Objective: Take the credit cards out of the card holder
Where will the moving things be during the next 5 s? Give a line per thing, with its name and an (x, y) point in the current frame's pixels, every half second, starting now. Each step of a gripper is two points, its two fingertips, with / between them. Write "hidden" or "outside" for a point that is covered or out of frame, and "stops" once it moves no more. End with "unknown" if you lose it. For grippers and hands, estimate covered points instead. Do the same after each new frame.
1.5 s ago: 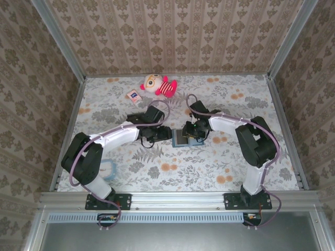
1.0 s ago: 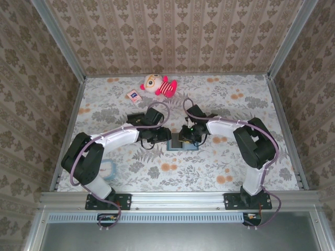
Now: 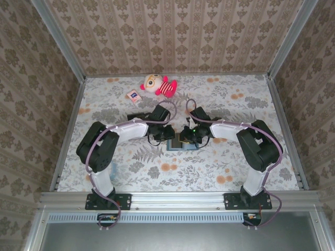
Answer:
black credit card: (177, 141) (178, 140) (179, 140) (180, 140) (180, 140) (180, 140) (181, 140) (184, 139) (189, 131) (186, 116) (182, 109)
robot's left gripper: (172, 137)/(175, 137) (172, 138)/(174, 138) (172, 139)/(174, 138) (172, 138)/(175, 138) (170, 138)/(174, 137) (174, 139)/(176, 139) (175, 140)/(176, 139) (174, 140)/(177, 139) (170, 130)/(180, 126) (173, 119)/(182, 113) (180, 110)/(182, 108)
robot's right gripper: (180, 140)/(182, 140) (182, 141)/(184, 141) (182, 141)/(183, 141) (185, 140)/(185, 140) (184, 140)/(187, 141) (184, 141)/(186, 142) (183, 141)/(185, 142) (189, 140)/(189, 140) (194, 130)/(194, 130) (190, 114)/(190, 114) (188, 111)/(188, 111)

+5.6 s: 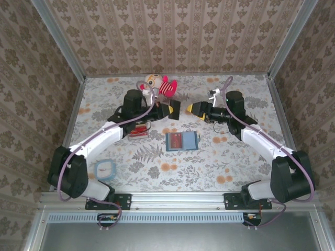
black credit card: (174, 110) (147, 109) (140, 117) (137, 116) (136, 117) (136, 117) hidden hidden hidden hidden hidden
robot's left gripper: (173, 109)/(173, 109) (140, 105)/(140, 105) (141, 117)/(141, 117) (135, 112)/(135, 112) (135, 116)/(135, 116) (135, 114)/(135, 114) (135, 108)/(136, 115) (138, 93)/(147, 107) (150, 107)/(166, 115) (132, 113)/(150, 110) (132, 123)/(148, 117)
robot's right gripper: (188, 109)/(193, 112) (191, 111)/(201, 114) (192, 113)/(203, 116) (193, 113)/(204, 117) (193, 114)/(205, 117) (194, 114)/(206, 118) (194, 114)/(206, 118) (186, 123)/(199, 126) (175, 136)/(183, 137) (175, 144)/(186, 142) (178, 145)/(187, 142)

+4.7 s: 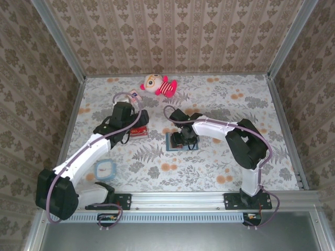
robot's left gripper: (127, 118)/(145, 113) (136, 124)/(152, 118) (156, 132)/(164, 128) (168, 141)/(172, 139) (172, 137)/(175, 135) (172, 136)/(176, 134) (173, 136)/(177, 133) (174, 135)/(177, 134) (175, 137)/(178, 135) (175, 137)/(178, 136) (182, 140)/(186, 138)
robot's right gripper: (176, 145)/(187, 142) (179, 144)/(187, 142) (181, 143)/(187, 142) (181, 143)/(187, 142) (181, 143)/(187, 143) (181, 143)/(187, 143) (181, 143)/(187, 142) (180, 143)/(186, 143) (179, 142)/(186, 142) (181, 135)/(191, 134) (195, 126)/(208, 128)

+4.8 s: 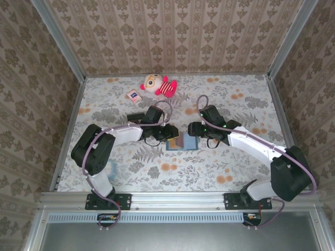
red credit card: (180, 140) (183, 140) (186, 140) (187, 140) (187, 140) (187, 140) (187, 140) (187, 140) (187, 140) (183, 136) (176, 127)
robot's left gripper: (177, 137)/(180, 135) (189, 138)/(194, 136) (176, 136)/(184, 132) (173, 138)/(178, 136) (179, 139)/(182, 137) (183, 138)/(186, 137) (183, 141)/(186, 139) (184, 141)/(187, 139) (185, 140)/(185, 140) (180, 138)/(180, 138) (172, 128)/(172, 128)
robot's right gripper: (191, 129)/(202, 130) (198, 125)/(211, 128) (191, 126)/(201, 128) (183, 135)/(188, 135) (191, 138)/(194, 138) (192, 141)/(194, 141) (191, 140)/(194, 141) (191, 141)/(193, 141) (191, 140)/(193, 141) (191, 140)/(193, 141) (183, 130)/(187, 131)

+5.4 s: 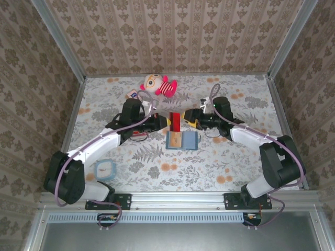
red credit card: (175, 122) (177, 116) (177, 113) (175, 115) (166, 117) (151, 112) (140, 121) (138, 129) (138, 131) (138, 133) (138, 134)
robot's left gripper: (171, 122)/(171, 122) (172, 116)/(172, 116) (172, 113)/(173, 113) (172, 111)/(172, 110) (164, 110)/(164, 110) (152, 109)/(152, 109) (140, 119)/(140, 119) (140, 128)/(140, 128) (141, 127)/(141, 127) (140, 114)/(142, 122) (128, 103)/(143, 113)
robot's right gripper: (181, 117)/(186, 121) (181, 109)/(182, 111) (181, 106)/(181, 106) (178, 110)/(178, 110) (182, 117)/(190, 122) (186, 124)/(198, 126) (190, 123)/(203, 127) (192, 120)/(205, 125) (193, 120)/(205, 125) (193, 120)/(205, 125) (184, 128)/(199, 129)

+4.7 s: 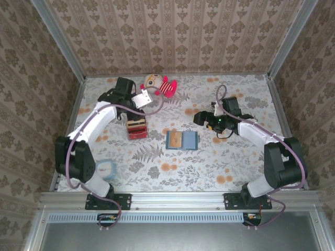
robot's left gripper: (138, 105)/(143, 114) (121, 111)/(140, 117) (128, 117)/(147, 118) (153, 127)/(168, 127) (169, 132)/(172, 131) (170, 137)/(172, 136) (171, 139)/(172, 139) stops
robot's right gripper: (194, 121)/(206, 126) (177, 131)/(190, 132) (177, 138)/(182, 139) (179, 138)/(183, 139) (180, 138)/(182, 138) (180, 138)/(182, 138) (180, 138)/(182, 139) stops

